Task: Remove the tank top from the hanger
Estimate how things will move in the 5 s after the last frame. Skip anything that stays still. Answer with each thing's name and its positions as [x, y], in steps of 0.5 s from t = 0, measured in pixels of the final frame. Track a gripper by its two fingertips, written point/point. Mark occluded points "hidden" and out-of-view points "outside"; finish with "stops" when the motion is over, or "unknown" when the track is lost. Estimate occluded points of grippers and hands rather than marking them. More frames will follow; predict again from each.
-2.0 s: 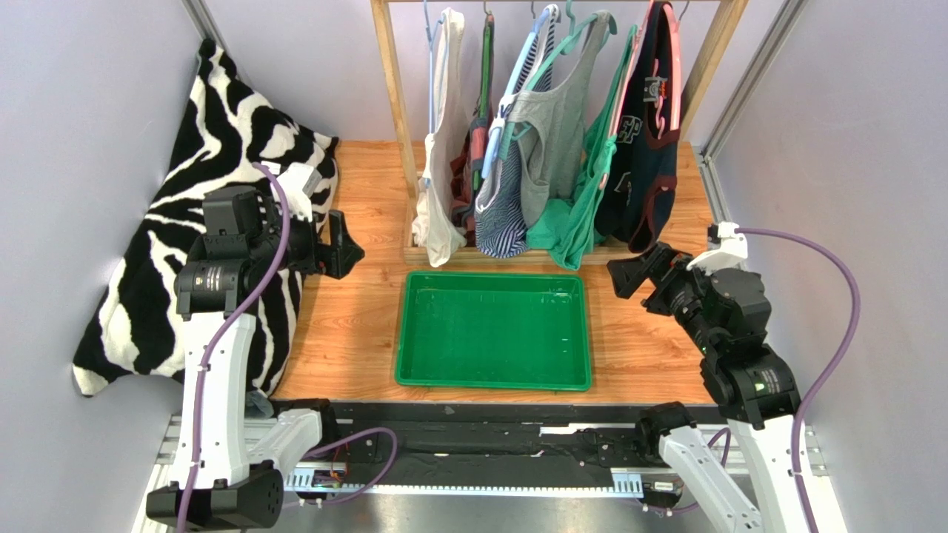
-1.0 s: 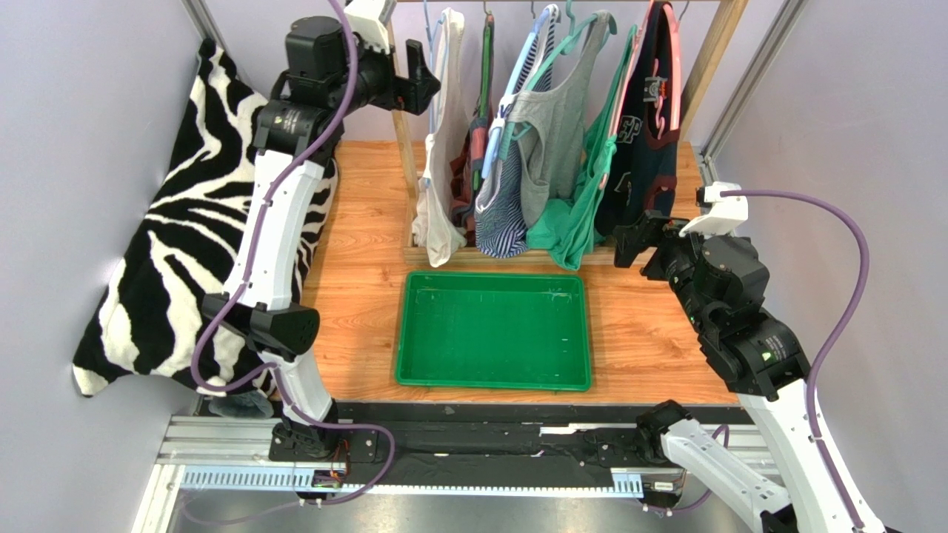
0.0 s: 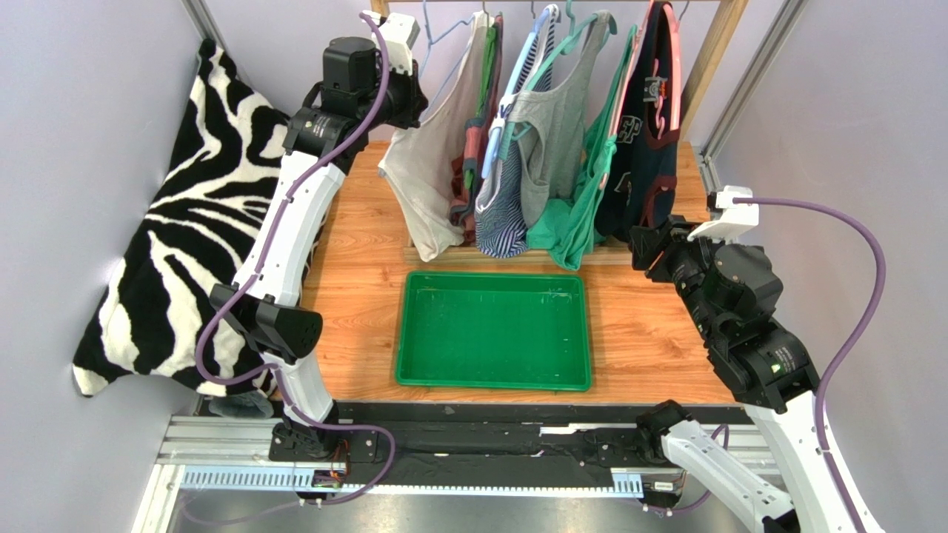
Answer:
white tank top: [432, 155] [421, 155] [395, 189] [393, 192] [417, 192] [402, 195] [463, 301] [504, 257] [504, 184] [510, 198] [524, 213]
light blue wire hanger: [432, 77] [415, 67] [386, 106] [313, 107] [326, 80] [220, 93] [303, 155] [388, 60] [413, 11] [496, 1] [530, 0]
robot's left gripper: [426, 101]/[426, 101] [402, 86]/[402, 86] [361, 146]/[361, 146] [274, 153]/[274, 153] [316, 149]/[316, 149] [207, 138]/[207, 138] [232, 127]/[232, 127] [279, 28]/[279, 28] outside outside outside
robot's right gripper: [631, 230]/[653, 231] [630, 230]/[647, 231] [625, 227]/[641, 228] [613, 227]/[627, 228] [608, 229]/[623, 229] [591, 234]/[613, 232] [590, 240]/[613, 238] [591, 239]/[614, 236] [589, 239]/[611, 237] [584, 237]/[605, 235] [589, 230]/[611, 229]

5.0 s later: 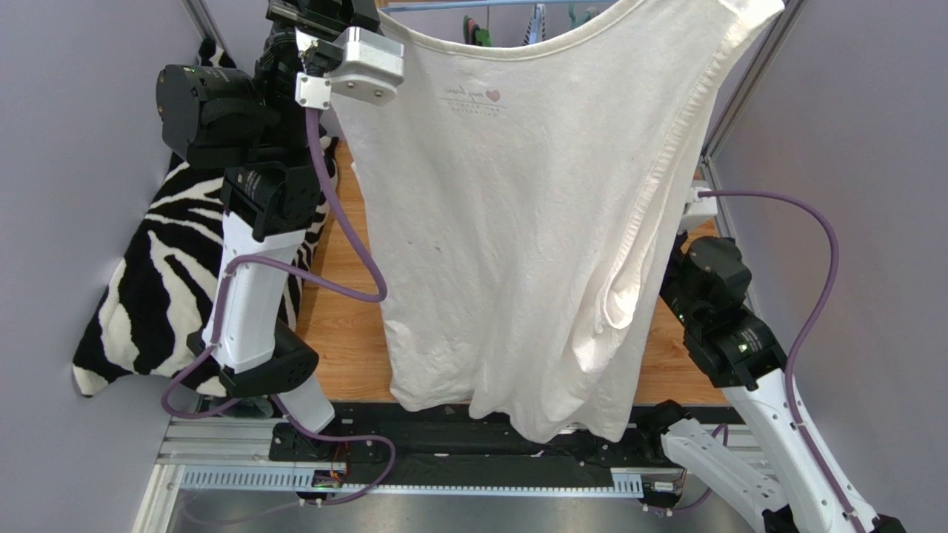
white tank top: [526, 215] [496, 222] [474, 266] [496, 231] [490, 238] [484, 224] [481, 209] [468, 250] [451, 303] stops
light blue wire hanger: [533, 0] [482, 12] [463, 109] [452, 64] [458, 75] [450, 74] [444, 82] [446, 146] [447, 218] stops
robot's left gripper: outside outside [407, 107]/[410, 113] [382, 56]/[382, 57] [390, 75]/[391, 76] [380, 83]/[380, 84] [367, 81]/[368, 82] [395, 176]/[396, 177] [408, 226]/[409, 227] stops
robot's right gripper: [591, 230]/[614, 229] [620, 219]/[644, 218] [544, 256]/[567, 243] [495, 331]/[531, 303] [492, 362]/[508, 349] [489, 311]/[489, 311] [488, 237]/[488, 237] [497, 289]/[522, 276] [517, 261]/[551, 244] [551, 267]/[586, 257] [536, 261]/[560, 254]

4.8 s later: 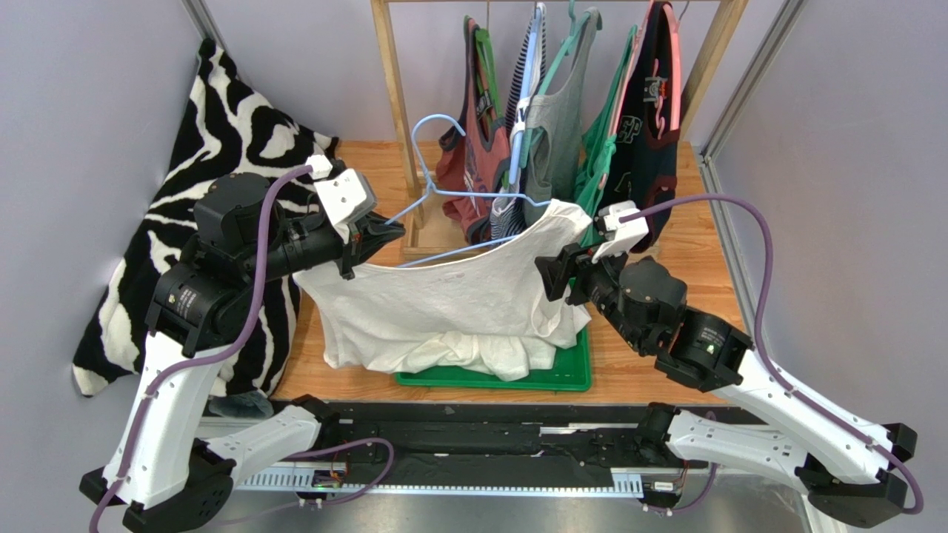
white tank top: [449, 303] [449, 303] [491, 290] [469, 305] [460, 310] [462, 321] [462, 324] [458, 320] [473, 300] [489, 294] [489, 298]
light blue wire hanger: [443, 224] [443, 224] [449, 215] [472, 188] [520, 181] [519, 230] [515, 269] [516, 278] [579, 250] [590, 241] [605, 250]
robot's left gripper: [405, 229]/[405, 229] [407, 229]/[408, 230] [408, 228]/[408, 229] [424, 207]/[425, 208] [479, 187]/[479, 188] [482, 236]/[482, 237] [477, 264]/[477, 265] [473, 217]/[473, 273] [436, 171]/[454, 232] [440, 208]/[459, 257] [485, 218]/[485, 218]
robot's right gripper: [538, 261]/[566, 253] [541, 248]/[541, 248] [625, 224]/[625, 224] [563, 255]/[564, 255] [556, 265]/[580, 252] [583, 254]/[603, 233] [536, 269]/[549, 250] [536, 269]/[536, 269] [605, 248]/[605, 248] [619, 243]/[619, 243] [630, 253]/[630, 253]

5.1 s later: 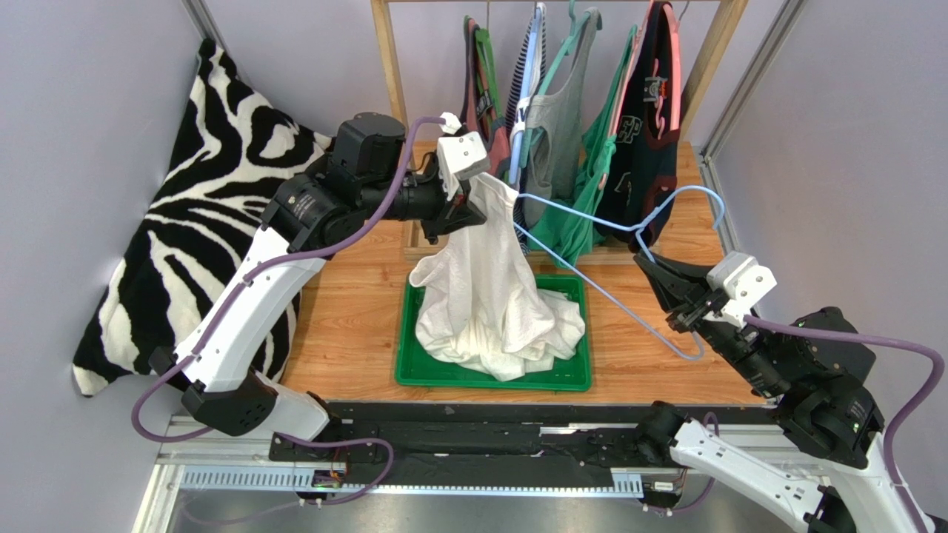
white tank top: [489, 299] [477, 290] [480, 299] [490, 323] [492, 331] stops
light blue wire hanger: [607, 252] [629, 252] [688, 230] [659, 230] [579, 287] [529, 315] [518, 302] [501, 284] [400, 270] [351, 203] [373, 114]
robot's left gripper: [485, 219]/[485, 219] [451, 203]/[451, 203] [469, 197]/[469, 197] [488, 205]/[504, 255] [433, 189]/[450, 251] [455, 275]/[445, 331] [468, 285]/[462, 316] [465, 290]/[465, 290] [356, 293]/[356, 293] [327, 237]/[327, 237] [362, 121]/[363, 121]
robot's right gripper: [634, 254]/[634, 254] [658, 254]/[658, 254] [715, 246]/[715, 246] [689, 238]/[689, 238] [596, 284]/[596, 284] [551, 305]/[551, 305] [544, 289]/[544, 289] [542, 283]/[544, 278] [575, 239]/[600, 213] [579, 213]/[603, 197] [573, 214]/[592, 202]

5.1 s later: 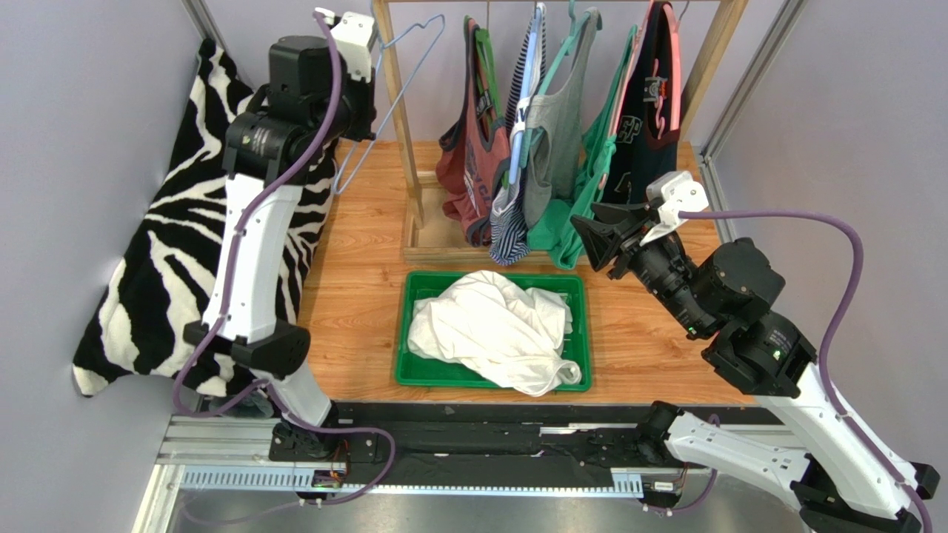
light blue wire hanger: [382, 92] [399, 81] [405, 84] [411, 89] [415, 89] [417, 92] [420, 92] [428, 93] [435, 97] [433, 93] [425, 86]
red tank top with navy trim: [474, 148] [474, 148] [474, 148] [474, 148] [474, 148] [474, 148] [474, 148] [469, 148] [475, 144] [489, 151] [516, 173]
green plastic hanger: [486, 89] [486, 89] [486, 89] [486, 89] [487, 90] [489, 92] [489, 92] [478, 89] [491, 72] [509, 79] [541, 112]
blue and white striped tank top: [514, 155] [514, 155] [514, 155] [514, 155] [522, 151] [530, 148] stops
robot's left gripper: [372, 111]/[372, 111] [386, 93]/[387, 93] [394, 103]/[394, 103] [366, 116]/[408, 128] [330, 132]/[380, 151] [323, 139]/[375, 162] [329, 145]/[379, 168] [330, 147]/[381, 170] [330, 150]/[380, 174] [327, 154]/[378, 178] [332, 160]/[380, 189]
robot's right gripper: [570, 217]/[587, 206] [548, 230]/[562, 221] [539, 225]/[553, 216] [488, 137]/[527, 119] [460, 89]/[508, 78] [502, 103]/[550, 98] [481, 132]/[523, 120] [503, 137]/[503, 137] [514, 128]/[514, 128] [531, 128]/[531, 128] [573, 193]/[573, 192]

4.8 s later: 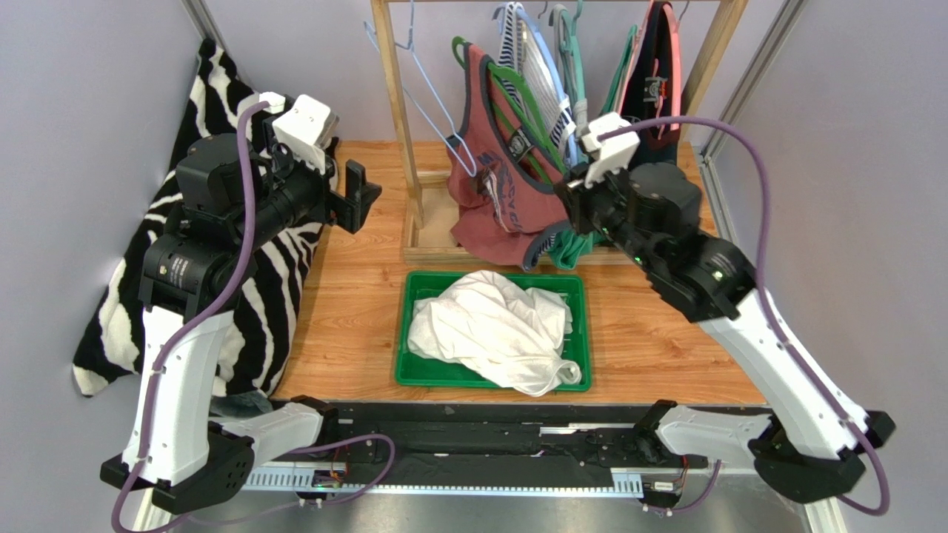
red tank top with navy trim: [504, 175] [545, 170] [526, 170] [517, 215] [509, 222] [496, 267] [477, 308] [470, 315] [467, 322] [467, 323] [463, 307]
green plastic hanger: [514, 116] [603, 104] [600, 104] [612, 109] [555, 107] [503, 176] [462, 258] [451, 273] [434, 285] [430, 290] [423, 267]
robot's left gripper: [331, 160]/[379, 187] [344, 170]/[387, 205] [350, 184]/[388, 227] [355, 188]/[392, 230] [359, 187]/[395, 230] [353, 191]/[387, 241] [363, 213]/[381, 280] [392, 230]/[395, 296] [407, 240]/[408, 297] [418, 289]/[417, 291] [414, 258]/[414, 258]
robot's right gripper: [559, 185]/[559, 185] [636, 193]/[636, 192] [658, 209]/[658, 208] [672, 209]/[672, 209] [628, 180]/[628, 180] [590, 245]/[590, 244] [555, 295]/[555, 294] [535, 299]/[536, 298] [522, 309]/[522, 308] [523, 305]/[523, 304] [551, 262]/[580, 229]

